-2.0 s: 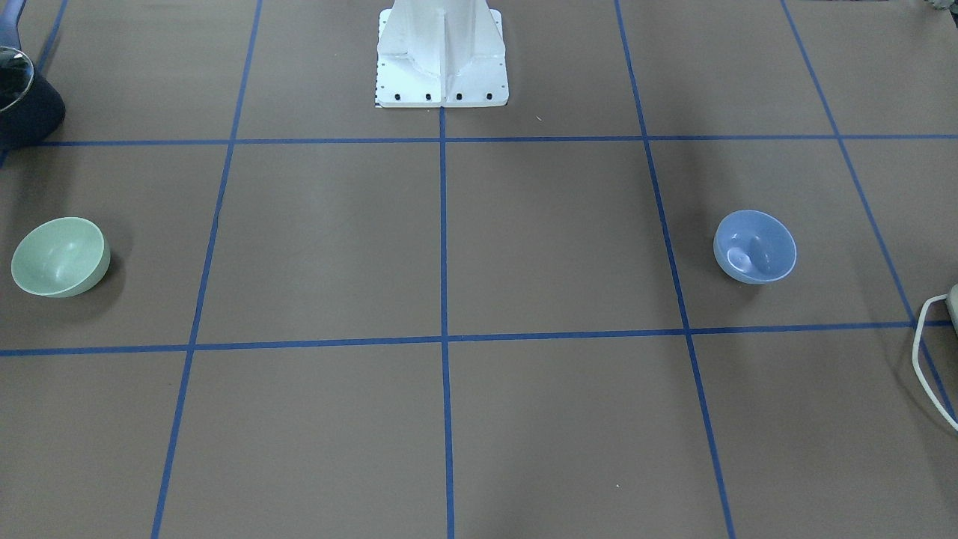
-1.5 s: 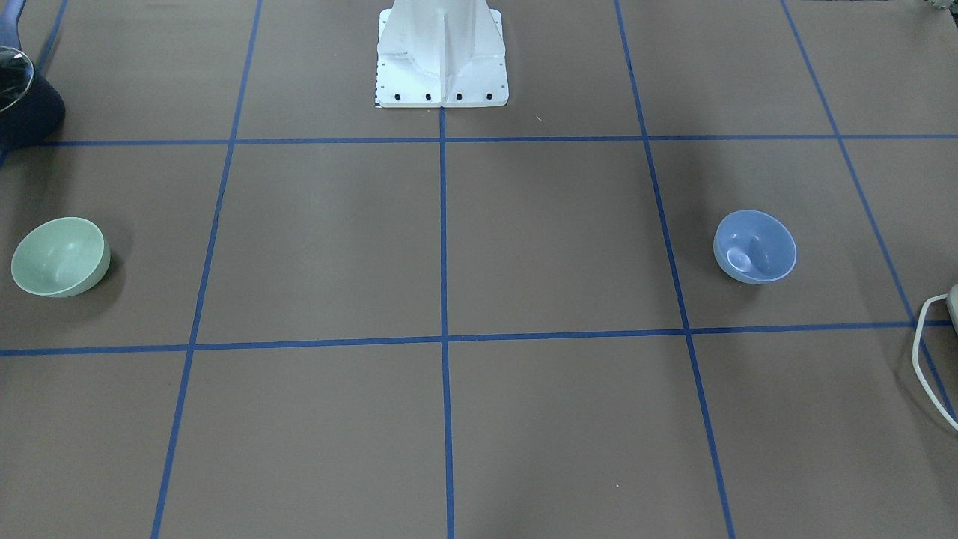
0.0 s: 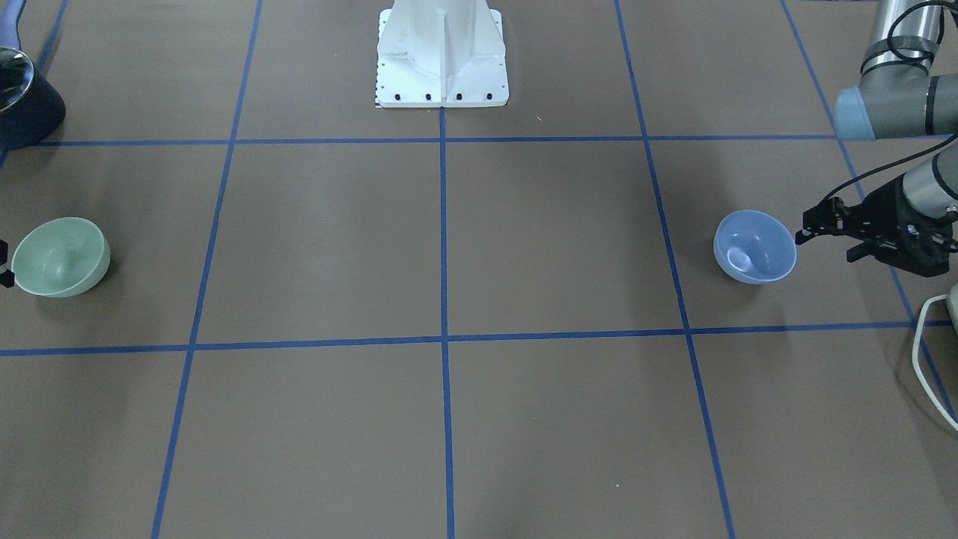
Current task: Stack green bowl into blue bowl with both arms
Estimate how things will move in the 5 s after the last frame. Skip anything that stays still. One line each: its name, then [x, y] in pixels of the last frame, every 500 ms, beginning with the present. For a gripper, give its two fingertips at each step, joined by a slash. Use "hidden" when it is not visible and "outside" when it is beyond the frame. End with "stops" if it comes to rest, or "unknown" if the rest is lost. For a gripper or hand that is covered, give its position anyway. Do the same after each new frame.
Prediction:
blue bowl: [754, 247] [754, 247] [751, 249] [726, 255] [605, 257] [512, 254] [467, 240] [449, 235] stops
robot's left gripper: [848, 258]/[800, 241] [825, 270]/[779, 254] [795, 271]/[788, 268] [775, 266]/[773, 265] [661, 267]/[659, 266] [532, 256]/[530, 255] [491, 239]/[489, 239] [488, 238]/[486, 238] [501, 245]/[473, 242] [551, 243]/[498, 236] [716, 272]/[655, 262]

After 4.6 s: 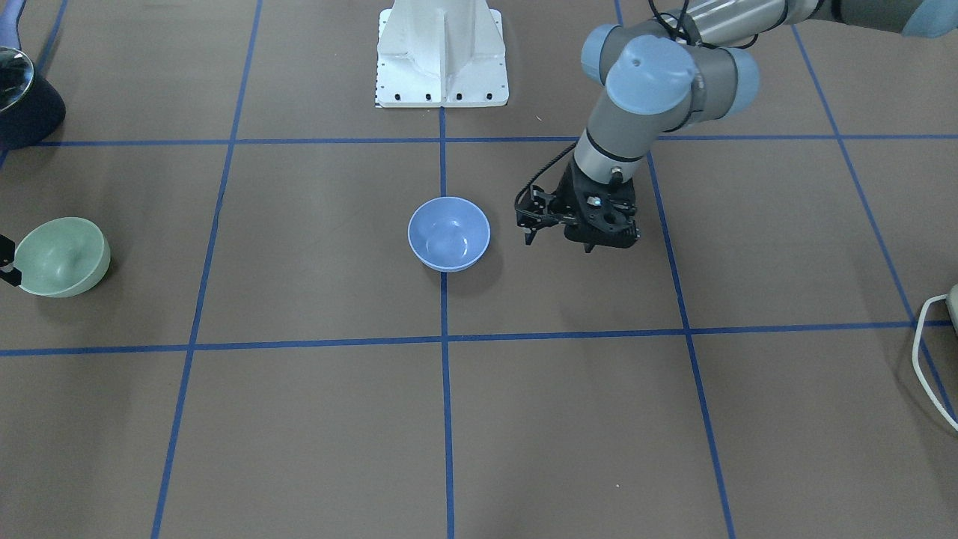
green bowl: [61, 258] [61, 258] [61, 258] [61, 258] [61, 258] [64, 258] [70, 261] [76, 264] [146, 263] [290, 259] [391, 235]
robot's left gripper: [584, 250]/[530, 243] [789, 278]/[723, 268] outside/[949, 240] outside outside outside outside outside outside outside outside
robot's right gripper: [20, 281]/outside [16, 274]/outside [8, 261]/outside [2, 251]/outside [19, 263]/outside [49, 270]/outside [40, 280]/[26, 285] [40, 278]/[37, 279] [71, 289]/[68, 290] [244, 277]/[241, 278] [383, 233]/[380, 234]

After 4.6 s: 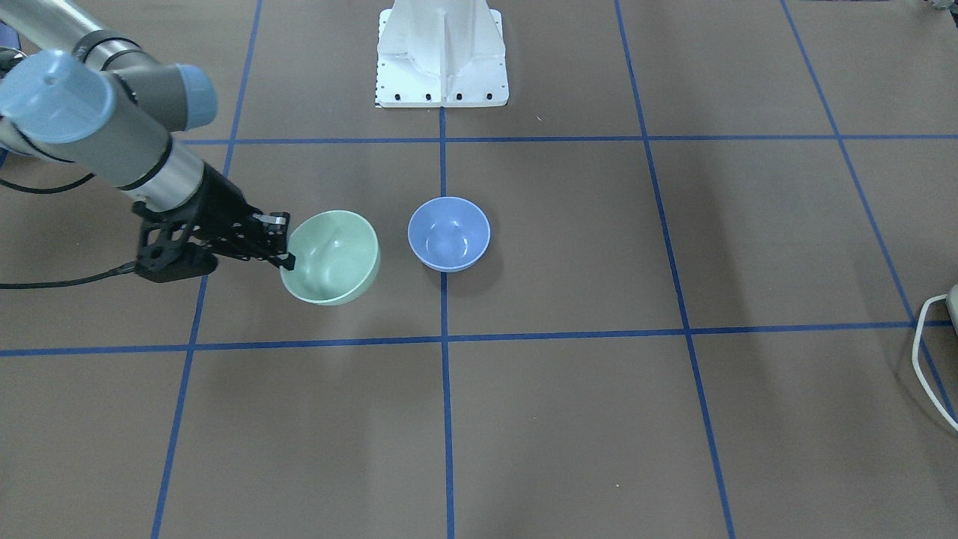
green bowl: [331, 258] [414, 226] [452, 215] [452, 220] [452, 225] stops
robot's right gripper: [296, 269]/[294, 269] [402, 223]/[399, 223] [418, 218]/[415, 218] [420, 225]/[417, 225] [422, 232]/[419, 232] [417, 233]/[414, 233] [417, 233]/[414, 233] [427, 233]/[402, 234] [427, 241]/[371, 243] [280, 297]/[215, 303] [35, 330]/outside

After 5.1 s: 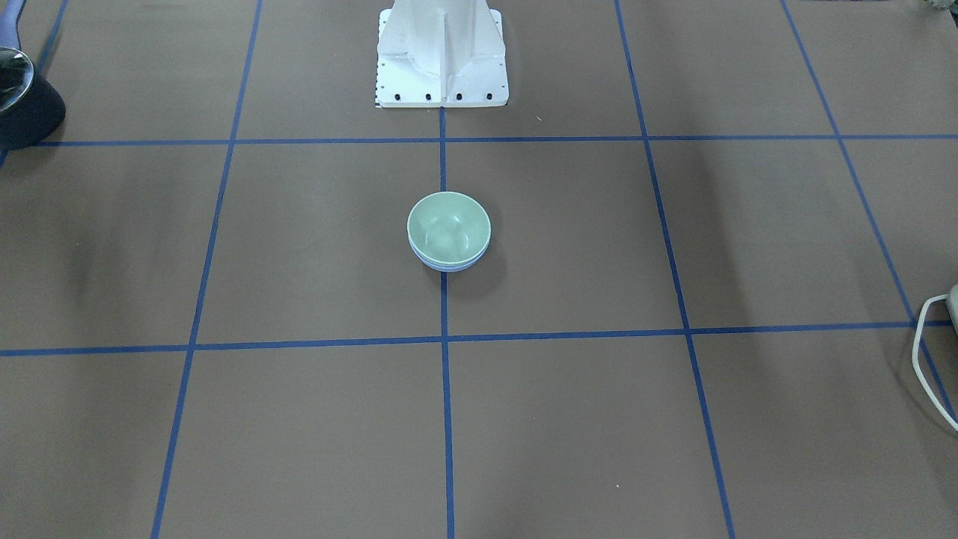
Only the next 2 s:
robot's right gripper: [1, 328]/outside outside outside stops

